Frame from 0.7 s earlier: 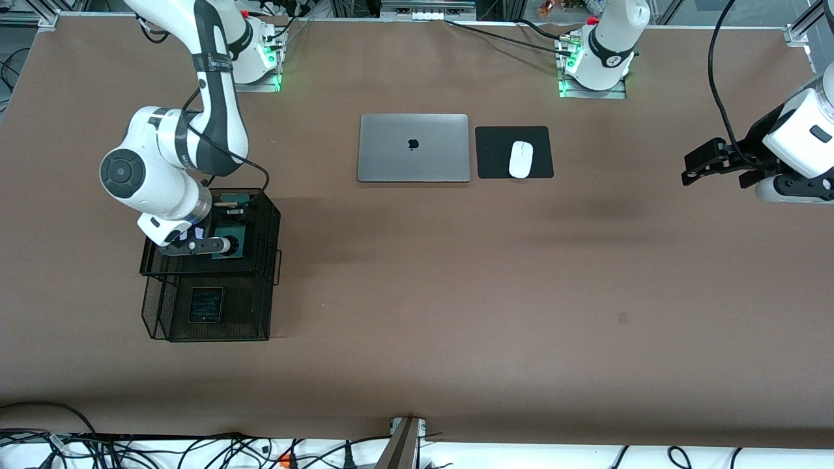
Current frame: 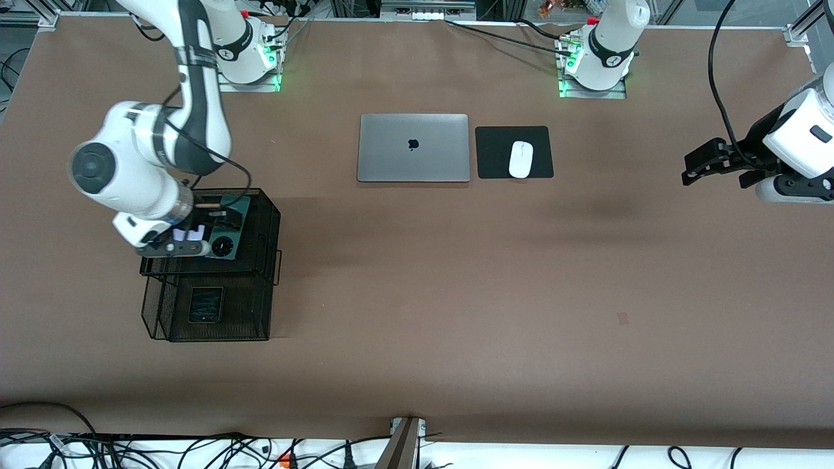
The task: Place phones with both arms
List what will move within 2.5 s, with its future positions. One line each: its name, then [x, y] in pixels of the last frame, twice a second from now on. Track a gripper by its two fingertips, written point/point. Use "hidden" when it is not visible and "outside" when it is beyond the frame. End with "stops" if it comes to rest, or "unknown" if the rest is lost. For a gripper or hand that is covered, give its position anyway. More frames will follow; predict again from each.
robot's right gripper: [199, 227]/[237, 226] [138, 217]/[180, 217] [95, 210]/[139, 212] [104, 227]/[149, 230] [85, 223]/[135, 224] [102, 210]/[149, 211]

